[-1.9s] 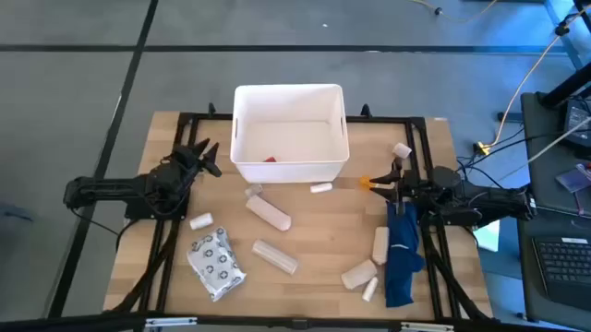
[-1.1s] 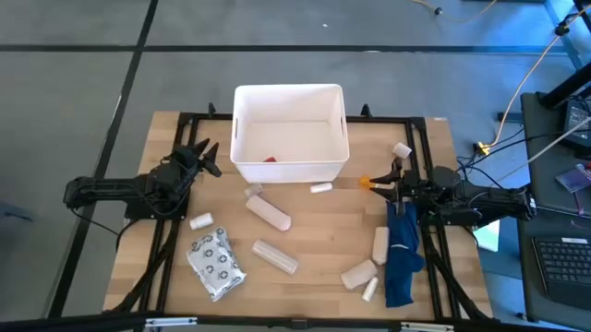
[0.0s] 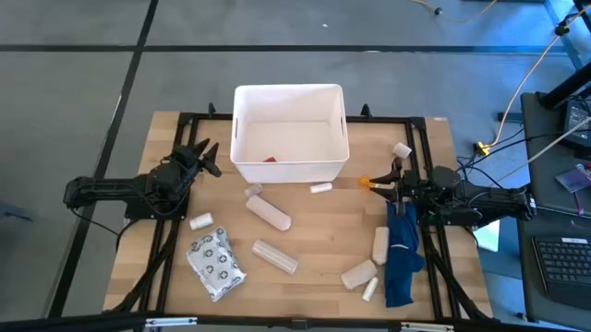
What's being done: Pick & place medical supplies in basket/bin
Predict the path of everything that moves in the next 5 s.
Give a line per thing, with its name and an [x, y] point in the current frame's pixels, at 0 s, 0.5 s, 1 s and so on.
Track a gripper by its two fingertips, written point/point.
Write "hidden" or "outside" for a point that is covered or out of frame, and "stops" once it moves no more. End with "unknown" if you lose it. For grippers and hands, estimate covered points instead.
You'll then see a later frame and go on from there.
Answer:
long beige bandage roll: [269, 213] [269, 213] [269, 213] [269, 213] [269, 213] [269, 213] [269, 213] [269, 213] [269, 213] [270, 198] [272, 159]
robot's left gripper: [211, 140]/[219, 144] [211, 140]/[219, 144] [211, 140]/[219, 144] [211, 139]/[219, 144] [207, 138]/[215, 141] [214, 134]/[220, 140] [257, 150]/[259, 163] [270, 201]/[268, 209] [271, 207]/[267, 218] [268, 215]/[265, 222] [272, 198]/[271, 203]
robot's right gripper: [369, 189]/[369, 182] [369, 185]/[370, 178] [370, 179]/[371, 173] [371, 179]/[371, 173] [372, 170]/[374, 165] [373, 166]/[375, 161] stops

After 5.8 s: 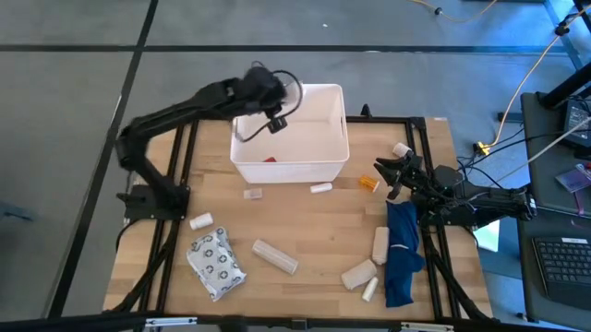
long beige bandage roll: [276, 97] [276, 119] [270, 127] stops
robot's left gripper: [281, 98]/[283, 102] [269, 117]/[269, 121] [268, 117]/[269, 124] [265, 108]/[267, 119] [262, 98]/[263, 108] [259, 92]/[264, 103] [248, 135]/[251, 145] [249, 144]/[251, 153] stops
robot's right gripper: [374, 164]/[376, 159] [374, 164]/[376, 159] [374, 164]/[376, 159] [374, 164]/[376, 159] [374, 164]/[376, 160] [374, 164]/[376, 160] [384, 165]/[383, 159] [395, 163]/[394, 156] [403, 148]/[401, 143] [404, 145]/[403, 134] [395, 129]/[412, 121]

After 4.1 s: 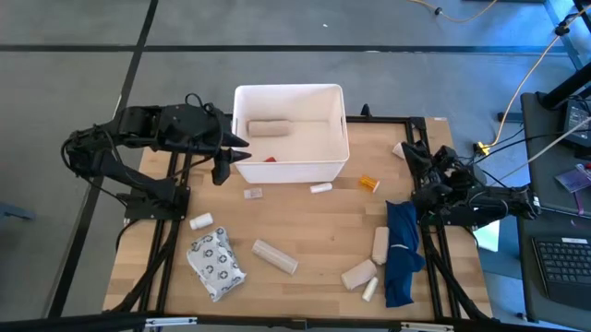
short beige bandage roll: [402, 150] [402, 150] hidden hidden [402, 150] [402, 150] [402, 150] hidden [377, 84] [324, 86] hidden
robot's right gripper: [402, 148]/[401, 143] [405, 143]/[406, 130] [398, 132]/[418, 124] [400, 151]/[418, 142] [395, 153]/[409, 145] [398, 155]/[408, 148] [400, 156]/[407, 151] [405, 159]/[405, 159] [395, 120]/[395, 120] [325, 89]/[325, 89] [279, 116]/[279, 116]

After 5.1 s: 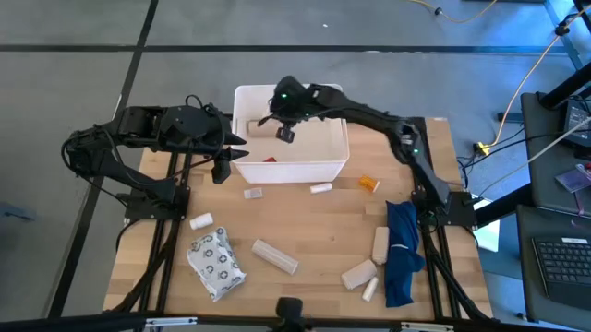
robot's left gripper: [247, 143]/[249, 152] [247, 144]/[249, 152] [247, 143]/[249, 152] [247, 159]/[250, 168] [247, 178]/[251, 186] [247, 193]/[250, 198] [245, 188]/[248, 191] [245, 185]/[248, 190] [244, 186]/[250, 196] stops
robot's right gripper: [278, 118]/[278, 118] [277, 135]/[277, 135] [273, 142]/[274, 137] [270, 142]/[274, 130] [288, 108]/[294, 95] [334, 97]/[340, 82] [363, 103]/[370, 89] [366, 117]/[372, 102] [376, 120]/[382, 107] [374, 123]/[380, 110] [382, 119]/[391, 106]

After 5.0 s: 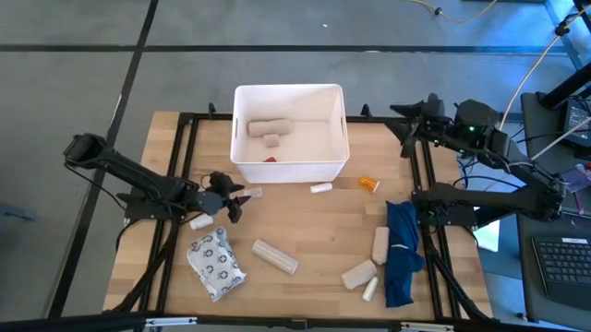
small wrapped gauze roll: [253, 194] [253, 194] hidden hidden hidden [244, 200] [240, 205] stops
robot's left gripper: [246, 188]/[251, 197] [244, 186]/[249, 194] [253, 185]/[256, 195] [261, 193]/[262, 203] [258, 188]/[259, 198] [243, 180]/[248, 190] [244, 189]/[248, 199] [243, 208]/[245, 220] [235, 196]/[237, 211] [238, 198]/[236, 213] [239, 201]/[238, 211]
robot's right gripper: [382, 119]/[391, 106] [397, 105]/[409, 94] [399, 103]/[410, 94] [397, 106]/[408, 97] [395, 111]/[406, 101] [395, 112]/[406, 102] [394, 120]/[405, 109] [395, 124]/[406, 113] stops

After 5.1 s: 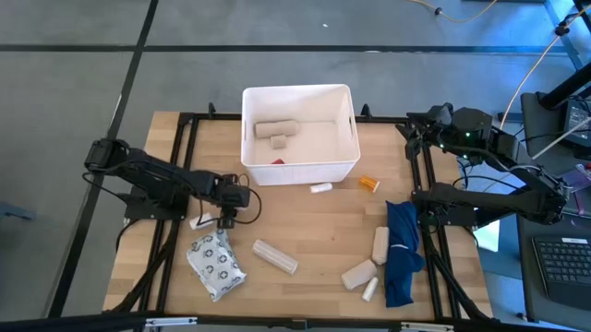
small wrapped gauze roll: [237, 203] hidden [301, 120] [311, 118] hidden hidden hidden [311, 132] stops
robot's left gripper: [238, 202]/[238, 211] [247, 195]/[247, 204] [282, 135]/[285, 144] [320, 115]/[323, 123] [324, 126]/[326, 134] [324, 126]/[326, 135] [323, 124]/[325, 135] [324, 99]/[328, 110] [309, 78]/[314, 92] [300, 87]/[305, 100] [297, 92]/[301, 105]
robot's right gripper: [395, 125]/[406, 115] [395, 125]/[406, 115] [395, 125]/[406, 114] [393, 125]/[404, 115] [390, 126]/[401, 116] [385, 127]/[396, 118] [376, 138]/[384, 129] [386, 160]/[396, 151] [368, 181]/[374, 170] [364, 187]/[370, 176] [364, 187]/[369, 176]

